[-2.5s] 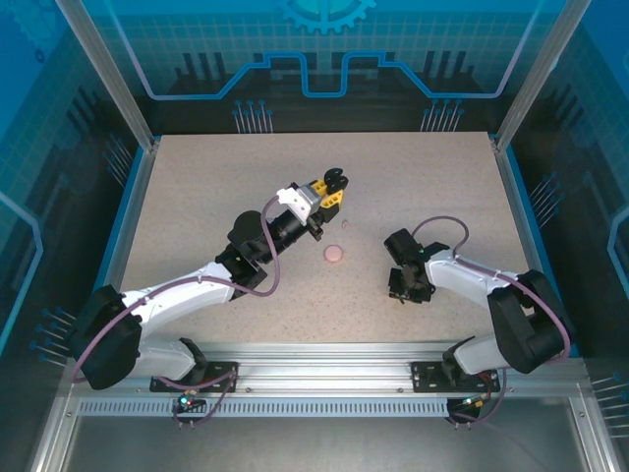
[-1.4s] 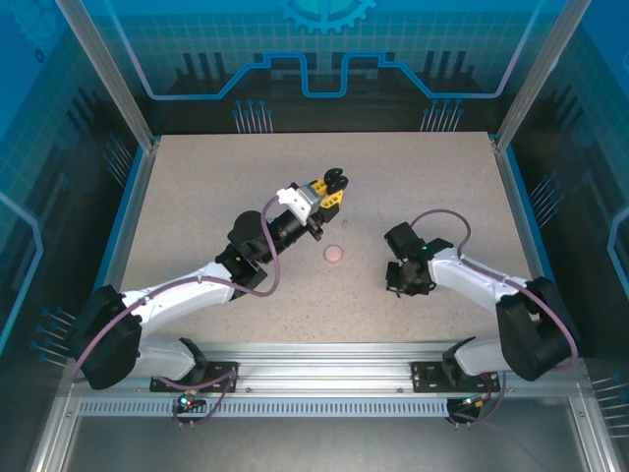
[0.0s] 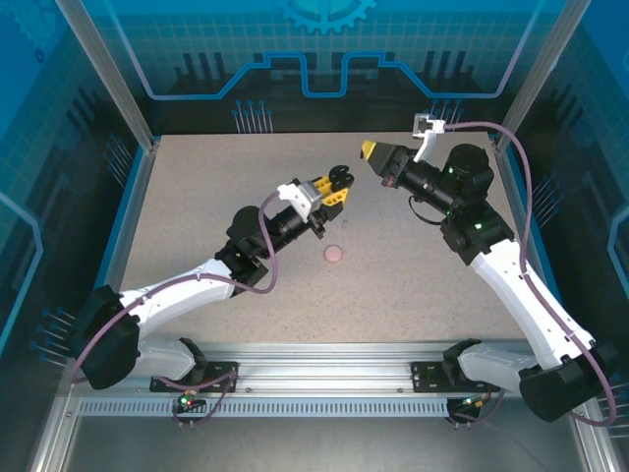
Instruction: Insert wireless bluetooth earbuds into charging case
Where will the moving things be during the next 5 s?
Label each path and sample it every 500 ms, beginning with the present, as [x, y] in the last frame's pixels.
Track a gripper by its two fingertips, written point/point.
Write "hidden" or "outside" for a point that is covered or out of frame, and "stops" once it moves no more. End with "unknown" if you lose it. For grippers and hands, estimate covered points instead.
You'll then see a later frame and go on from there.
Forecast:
black earbud charging case: [340, 179] [340, 179] [340, 179] [341, 180] [341, 180] [342, 181] [343, 183] [345, 187] [348, 192] [350, 199] [359, 207]
black earbud: [362, 153] [351, 165] [347, 172] [346, 174] [346, 177] [344, 182] hidden [348, 187] [350, 191] hidden hidden
robot's left gripper: [337, 178]/[343, 184] [338, 178]/[344, 185] [338, 178]/[344, 184] [339, 179]/[345, 185] [339, 179]/[345, 186] [340, 181]/[345, 188] [340, 181]/[346, 187] [343, 185]/[348, 191] [346, 192]/[351, 198] [349, 197]/[354, 203] [353, 211]/[358, 215]
robot's right gripper: [368, 142]/[370, 143] [355, 156]/[356, 156] [355, 164]/[355, 165] [355, 168]/[355, 168] [354, 169]/[354, 169] [348, 171]/[354, 171] [347, 161]/[363, 162] [361, 137]/[372, 140] [349, 162]/[351, 162] [352, 181]/[356, 181] [398, 194]/[414, 202]

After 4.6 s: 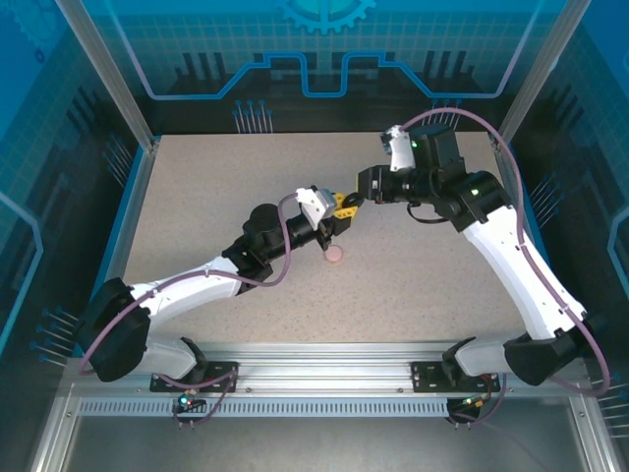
black earbud charging case: [351, 201] [364, 211] [390, 219] [404, 223] [408, 229] [408, 230] [408, 230] hidden hidden hidden hidden
robot's left gripper: [349, 197]/[354, 203] [357, 216]/[362, 220] [393, 217]/[398, 217] [407, 224]/[412, 223] [401, 230]/[413, 227] [377, 222]/[408, 220] [323, 192]/[356, 189] [264, 189]/[295, 179] [236, 190]/[264, 174] [236, 198]/[264, 182] [240, 200]/[267, 183]
robot's right gripper: [359, 179]/[366, 180] [406, 199]/[424, 210] [440, 205]/[457, 221] [439, 205]/[456, 222] [440, 204]/[456, 221] [442, 206]/[461, 225] [417, 215]/[443, 232] [367, 226]/[402, 236] [324, 230]/[358, 234] [325, 247]/[354, 251] [325, 251]/[347, 254]

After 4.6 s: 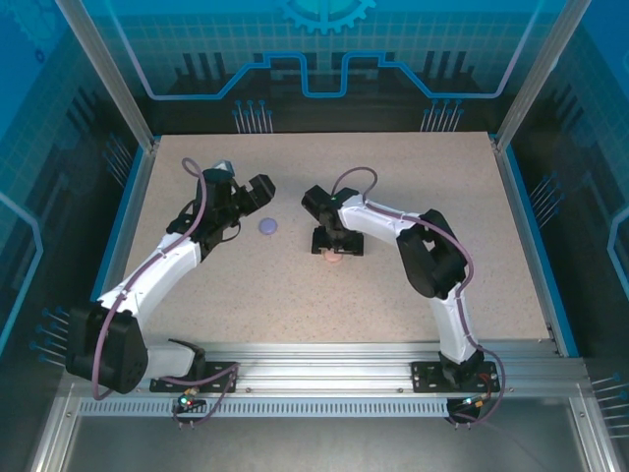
pink earbud charging case: [333, 254] [333, 254] [333, 254] [334, 252] [336, 244] [333, 234] [328, 230] [325, 231] [324, 229] [322, 226] [322, 224]
robot's left gripper: [237, 199]/[265, 182] [241, 203]/[267, 185] [240, 217]/[265, 197] [252, 231]/[273, 212] [289, 240]/[310, 231] [305, 242]/[319, 238] [313, 234]/[325, 231] [318, 231]/[327, 227] [320, 225]/[325, 222] stops
robot's right gripper: [325, 249]/[352, 253] [324, 251]/[346, 255] [325, 252]/[342, 255] [327, 253]/[342, 257] [334, 235]/[345, 244] [330, 224]/[338, 235] [324, 224]/[333, 235] [321, 222]/[329, 234] [319, 218]/[327, 230] [318, 213]/[330, 233] [350, 190]/[365, 213]

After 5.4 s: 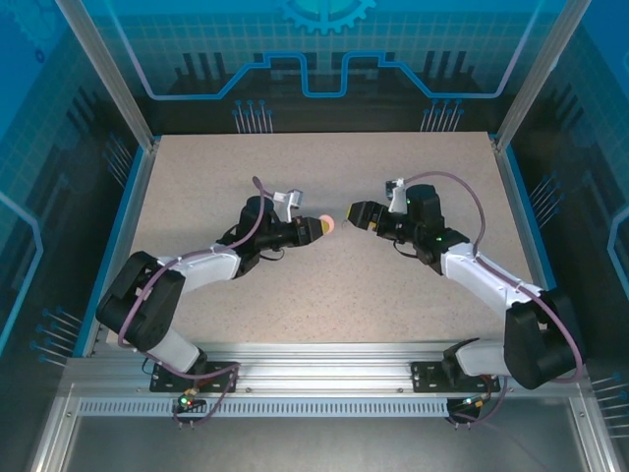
robot's right gripper: [350, 209]/[367, 218] [337, 221]/[351, 226] [340, 227]/[353, 233] [352, 225]/[367, 233] [346, 219]/[357, 226] [334, 223]/[342, 226] [331, 219]/[337, 222] [330, 220]/[334, 222] [331, 225]/[335, 226] [329, 221]/[333, 223] [331, 221]/[331, 221]

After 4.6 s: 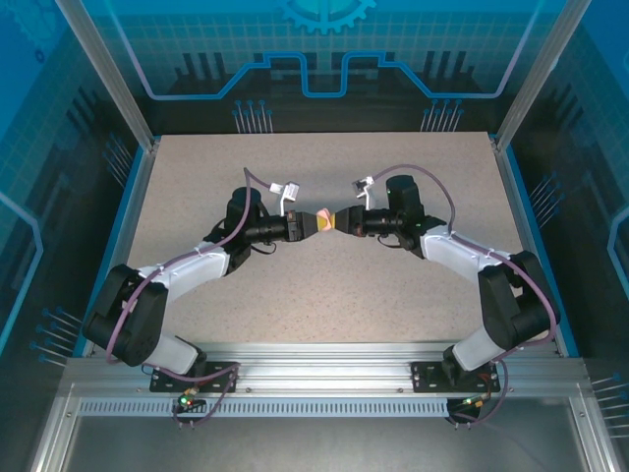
pink earbud charging case: [324, 220] [332, 219] [339, 218] [346, 216] [347, 218] [344, 206] [340, 200] [336, 203] [332, 206] stops
robot's left gripper: [323, 219]/[326, 219] [322, 219]/[328, 219] [311, 203]/[330, 206] [306, 207]/[327, 213] [294, 203]/[319, 212] [298, 194]/[322, 206] [310, 196]/[328, 210] [319, 202]/[333, 213] [327, 207]/[335, 214] [328, 211]/[334, 216] [330, 214]/[333, 216]
robot's right gripper: [330, 220]/[332, 221] [331, 220]/[331, 220] [347, 204]/[347, 204] [355, 216]/[355, 216] [356, 218]/[356, 218] [354, 203]/[354, 203] [348, 196]/[348, 196] [343, 203]/[343, 203] stops

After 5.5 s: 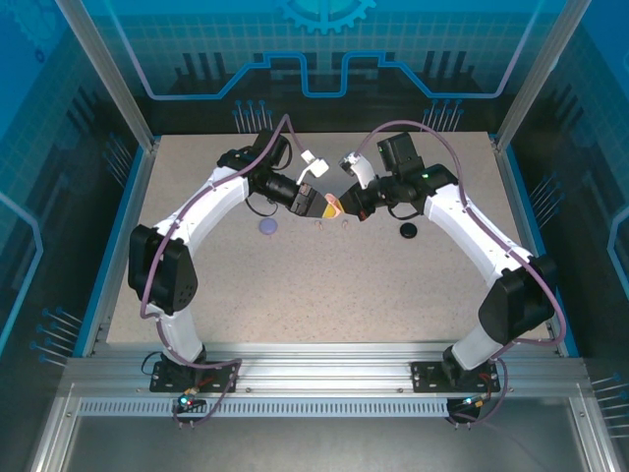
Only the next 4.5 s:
pink earbud charging case: [332, 206] [332, 205] [324, 212] [297, 202] [276, 179] [273, 168] [276, 163] stops
robot's left gripper: [331, 213]/[333, 215] [332, 212]/[334, 214] [324, 217]/[327, 219] [298, 208]/[303, 211] [272, 175]/[279, 177] [270, 162]/[277, 165] [275, 163]/[282, 166] stops
robot's right gripper: [339, 202]/[339, 202] [338, 198]/[345, 193] [346, 182]/[362, 177] [356, 206]/[374, 207] [318, 211]/[335, 209] [311, 222]/[326, 219] [312, 221]/[324, 218] stops

